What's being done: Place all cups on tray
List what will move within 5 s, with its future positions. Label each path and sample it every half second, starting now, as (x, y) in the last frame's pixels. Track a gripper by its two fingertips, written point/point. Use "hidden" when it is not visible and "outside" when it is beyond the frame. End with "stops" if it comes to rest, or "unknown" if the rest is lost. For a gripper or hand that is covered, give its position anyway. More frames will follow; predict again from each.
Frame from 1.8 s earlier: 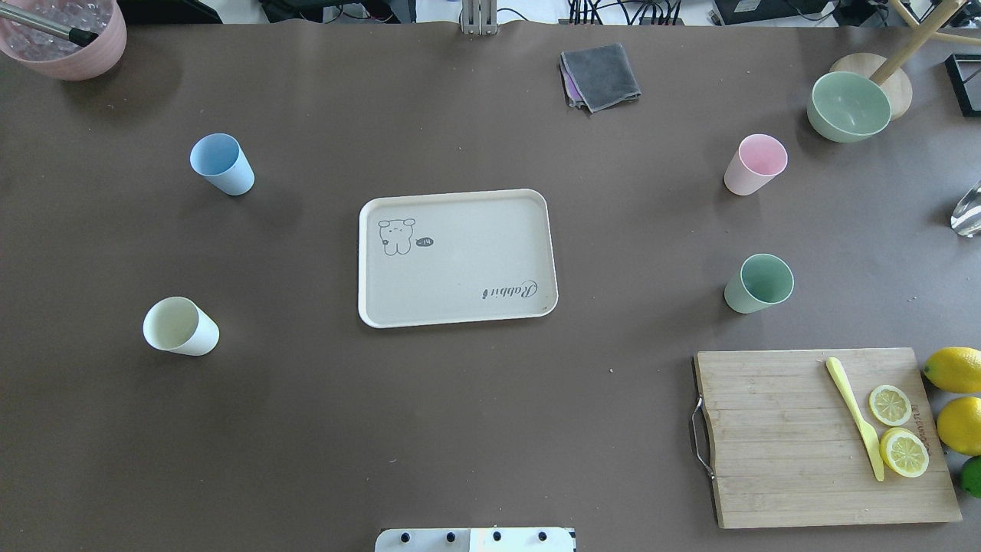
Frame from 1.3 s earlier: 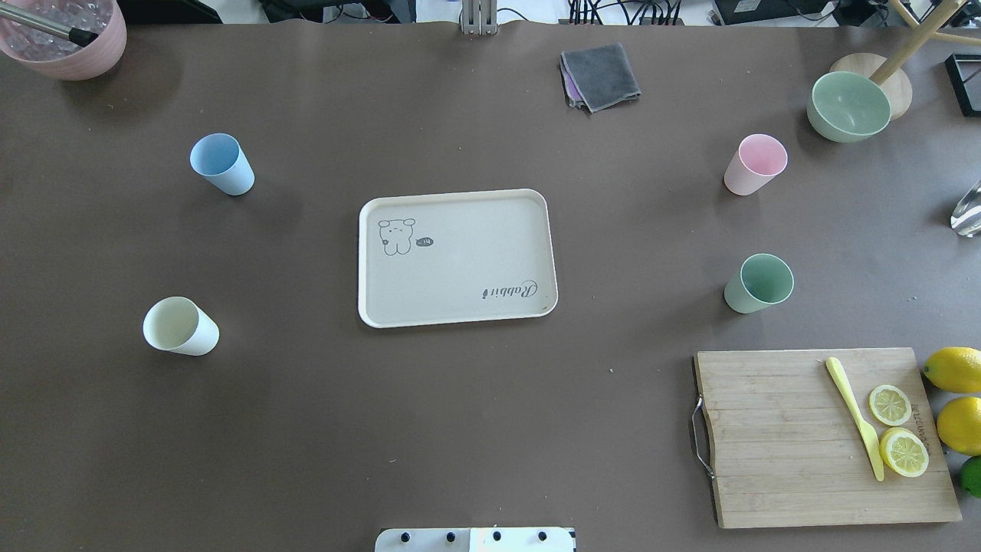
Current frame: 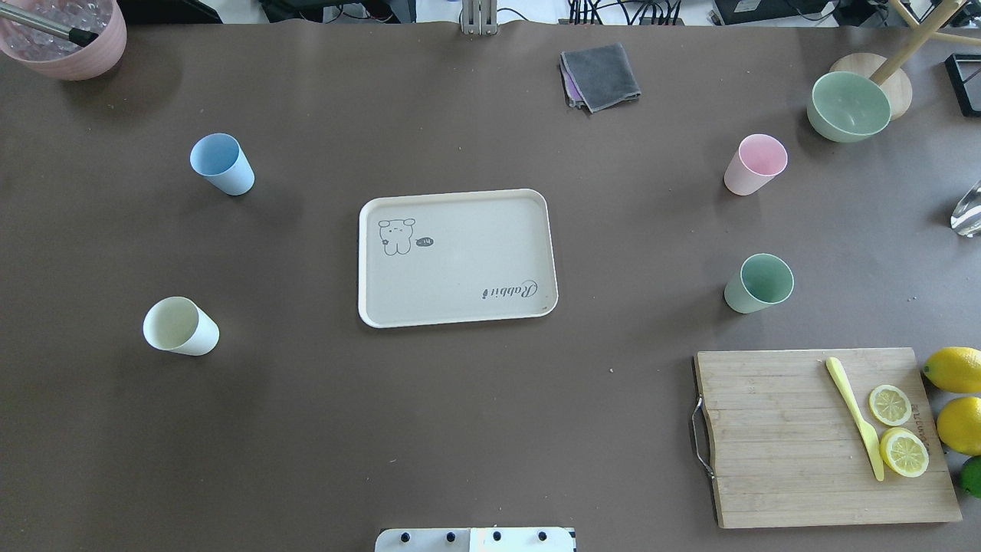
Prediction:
green cup: (759, 284) (759, 284) (759, 284) (759, 284) (759, 284) (734, 272) (643, 258) (532, 244) (522, 249) (512, 254) (510, 255)
cream cup: (181, 327) (181, 327) (181, 327) (181, 327) (181, 327) (181, 327) (181, 327) (181, 327) (182, 327) (184, 327) (209, 323)
robot's left gripper: outside outside outside outside outside outside outside/(42, 220) (76, 282)/(137, 281) (106, 310)/(161, 313) (132, 322)/(171, 324) (210, 311)/(211, 312)
robot's right gripper: outside (905, 255)/(952, 247) (795, 270)/(836, 270) (780, 280)/(798, 281) (774, 284)/(790, 285) (756, 272)/(757, 272) (631, 242)/(632, 242) (549, 247)/(550, 247) (531, 246)/(543, 248) (582, 187)/(634, 200) (717, 152)/(770, 159)

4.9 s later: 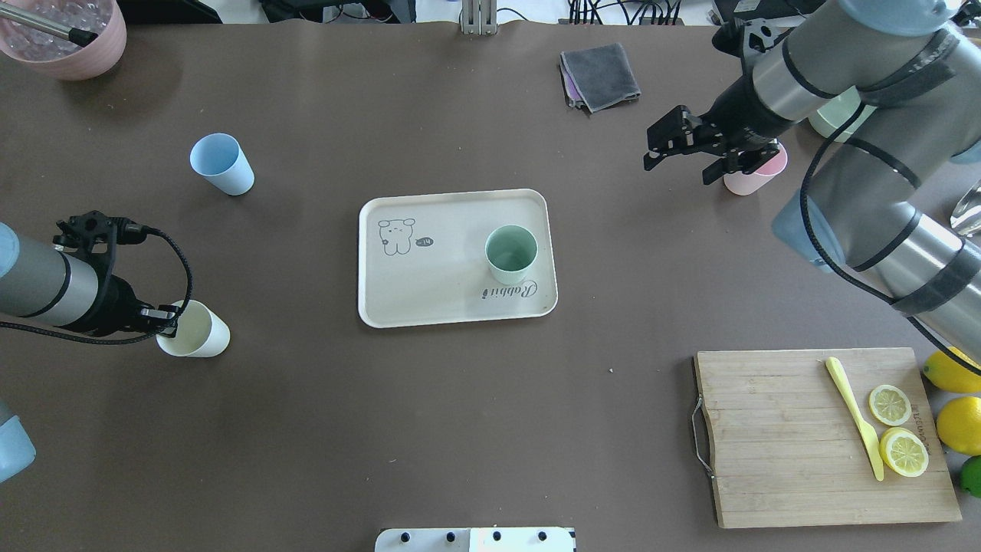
cream cup: (193, 330) (268, 298) (396, 247) (411, 250) stops
pink cup: (756, 164) (756, 164) (756, 164) (756, 164) (724, 147) (675, 131) (598, 154) (513, 189) stops
blue cup: (222, 164) (222, 164) (222, 164) (222, 164) (222, 164) (222, 164) (222, 164) (222, 164) (222, 164) (228, 162) (297, 139)
robot's left gripper: (186, 322)/(188, 322) (303, 263)/(305, 263) (368, 247)/(370, 247) (387, 244)/(404, 244) (335, 206)/(393, 208) (192, 139)/(255, 156) (144, 120)/(206, 138) (145, 123)/(202, 138) (156, 141)/(206, 152) (196, 157)/(205, 158) (269, 136)/(270, 136)
robot's right gripper: (687, 159)/(741, 168) (782, 141)/(834, 143) (779, 163)/(831, 164) (762, 172)/(806, 175) (760, 161)/(764, 162) (648, 142)/(650, 143) (548, 182)/(550, 183) (529, 196)/(543, 200) (549, 173)/(601, 188) (567, 164)/(620, 180) (588, 152)/(641, 167)

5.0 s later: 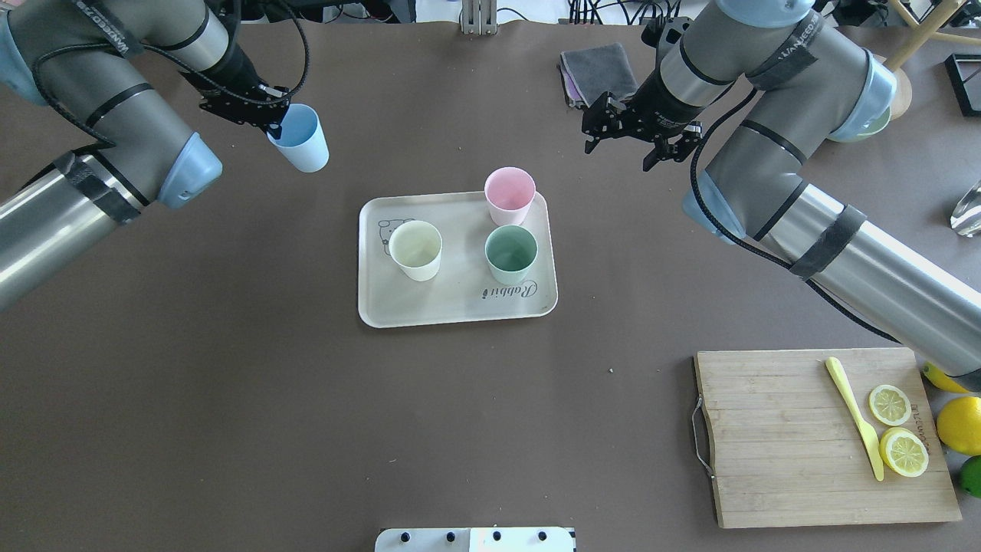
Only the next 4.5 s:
blue cup: (299, 138) (377, 183) (395, 207) stops
robot's left gripper: (272, 136)/(273, 136) (351, 179)/(353, 178) (366, 203)/(386, 203) (280, 174)/(335, 176) (132, 159)/(187, 171) outside/(37, 192) outside outside stops
robot's right gripper: (589, 152)/(642, 167) (639, 151)/(691, 162) (671, 150)/(723, 159) (711, 143)/(763, 151) (825, 149)/(876, 150) (942, 179)/outside outside outside outside outside

